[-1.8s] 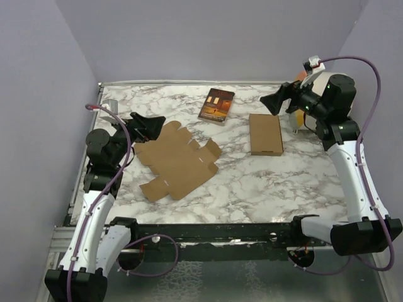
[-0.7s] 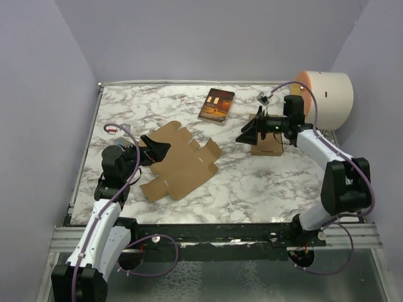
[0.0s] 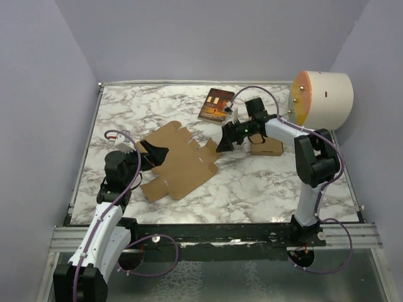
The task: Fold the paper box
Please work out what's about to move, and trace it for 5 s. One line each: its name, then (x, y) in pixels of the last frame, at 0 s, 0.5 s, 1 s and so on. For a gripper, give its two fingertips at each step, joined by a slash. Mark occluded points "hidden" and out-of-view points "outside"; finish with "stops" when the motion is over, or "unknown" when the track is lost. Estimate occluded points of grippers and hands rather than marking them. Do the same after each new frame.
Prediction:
flat brown cardboard box blank: (178, 161) (178, 161) (178, 162) (184, 150) (193, 137) (198, 129) (198, 130) (199, 130) (203, 130) stops
robot's left gripper: (152, 153)/(167, 148) (152, 153)/(167, 148) (152, 153)/(167, 148) (151, 144)/(166, 141) (148, 118)/(167, 121) (148, 99)/(164, 110) (149, 99)/(158, 112) (154, 103)/(157, 109) (162, 111)/(164, 116) (165, 119)/(165, 120) (168, 125)/(168, 125)
robot's right gripper: (216, 151)/(224, 143) (214, 153)/(218, 149) (215, 151)/(215, 151) (223, 133)/(224, 132) (241, 124)/(241, 123) (242, 122)/(243, 121) (245, 125)/(245, 124) (246, 125)/(247, 124) (248, 123)/(248, 122) (251, 122)/(251, 121) (246, 131)/(248, 121)

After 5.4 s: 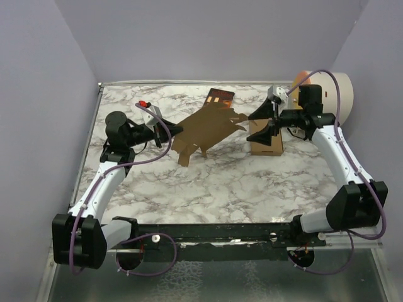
flat brown cardboard box blank: (207, 129) (214, 136) (222, 143) (225, 146) (225, 145) (225, 145) (225, 143) (221, 141) (213, 134) (204, 132) (209, 129)
robot's left gripper: (183, 127)/(183, 128) (186, 131)/(186, 132) (191, 136)/(191, 137) (192, 137)/(193, 139) (190, 141)/(191, 146) (190, 140)/(192, 143) (192, 142)/(192, 142) (191, 142)/(191, 143) (184, 135)/(184, 135) (178, 134)/(178, 134) (179, 132)/(179, 132)
robot's right gripper: (247, 137)/(248, 117) (242, 129)/(242, 103) (240, 135)/(237, 116) (236, 129)/(236, 128) (236, 129)/(236, 128) (236, 130)/(236, 129) (236, 129)/(236, 128) (245, 135)/(242, 114) (265, 128)/(270, 109) (262, 130)/(269, 118) (271, 122)/(274, 119)

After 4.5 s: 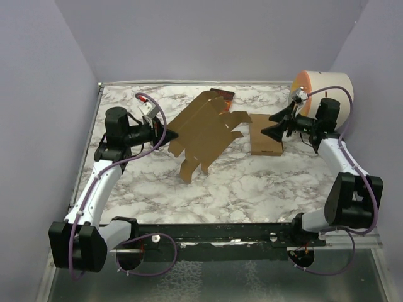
flat brown cardboard box blank: (204, 132) (209, 129) (213, 127) (214, 128) (215, 128) (214, 125) (211, 119) (213, 119) (216, 122) stops
robot's left gripper: (178, 134)/(178, 134) (179, 132)/(179, 132) (180, 132)/(180, 132) (180, 132)/(181, 132) (181, 131)/(181, 132) (181, 130)/(181, 131) (175, 125)/(175, 125) stops
robot's right gripper: (262, 130)/(269, 118) (270, 122)/(274, 119) (264, 128)/(265, 124) (261, 131)/(262, 125) (257, 135)/(257, 126) (256, 138)/(255, 128) (267, 130)/(268, 111) (273, 115)/(278, 99) (271, 119)/(272, 107) (266, 127)/(266, 114) (265, 129)/(264, 115)

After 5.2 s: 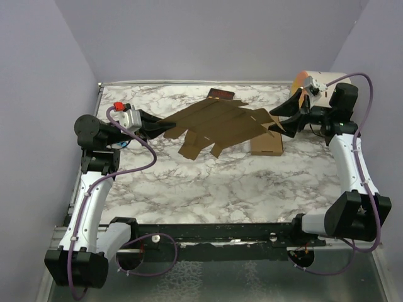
flat brown cardboard box blank: (218, 124) (218, 124) (218, 122) (217, 118) (216, 117) (214, 117) (214, 113) (214, 110) (215, 109) (215, 108) (213, 106)
robot's left gripper: (175, 122)/(175, 122) (175, 122)/(176, 122) (175, 120)/(175, 121) (176, 120)/(176, 120) (173, 117)/(173, 117) (172, 119)/(173, 119) (172, 118)/(172, 119) (172, 118)/(172, 118) (172, 115)/(172, 116) (172, 114)/(172, 114) (172, 111)/(172, 111)
robot's right gripper: (269, 126)/(269, 113) (268, 128)/(268, 114) (262, 132)/(260, 119) (259, 132)/(257, 121) (266, 134)/(270, 115) (277, 120)/(281, 110) (282, 113)/(280, 107) (284, 106)/(283, 99) (284, 101)/(283, 93) (276, 108)/(275, 98) (274, 111)/(273, 101)

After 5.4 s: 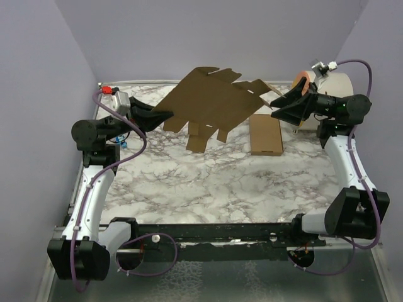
flat brown cardboard box blank: (211, 103) (211, 102) (211, 100) (212, 99) (212, 101) (212, 102) (212, 104) (212, 104) (211, 106) (214, 136) (214, 143)
robot's left gripper: (172, 111)/(172, 111) (172, 105)/(172, 105) (172, 87)/(172, 88) (173, 88)/(173, 88) (173, 89)/(173, 89) (172, 90)/(172, 90) (172, 90)/(172, 90) (172, 91)/(172, 92) (172, 97)/(172, 98) (174, 124)/(174, 124) (178, 131)/(178, 131)
robot's right gripper: (272, 112)/(271, 103) (278, 102)/(281, 88) (274, 119)/(279, 95) (264, 123)/(265, 106) (276, 117)/(278, 99) (263, 122)/(262, 108) (256, 125)/(255, 114) (252, 125)/(251, 118) (252, 124)/(251, 119) (272, 116)/(280, 99) (254, 125)/(254, 105)

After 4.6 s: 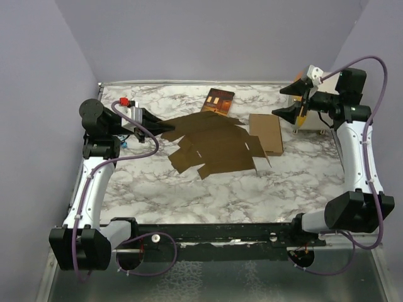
flat brown cardboard box blank: (215, 143) (214, 142) (213, 141) (213, 141) (214, 143) (212, 138) (207, 128) (208, 116) (209, 104) (220, 106) (225, 106)
robot's left gripper: (174, 126)/(174, 126) (178, 132)/(178, 132) (179, 134)/(179, 134) (179, 134)/(179, 134) (181, 135)/(181, 135) (181, 134)/(181, 134) (178, 127)/(178, 127) (175, 121)/(175, 121) (173, 114)/(173, 114) (183, 116)/(183, 116) (188, 118)/(188, 118)
robot's right gripper: (273, 111)/(280, 91) (252, 128)/(251, 114) (244, 129)/(243, 119) (237, 134)/(236, 124) (232, 134)/(231, 131) (232, 139)/(230, 127) (258, 129)/(260, 110) (266, 133)/(269, 116) (262, 135)/(267, 124) (257, 133)/(260, 125) (258, 131)/(260, 124)

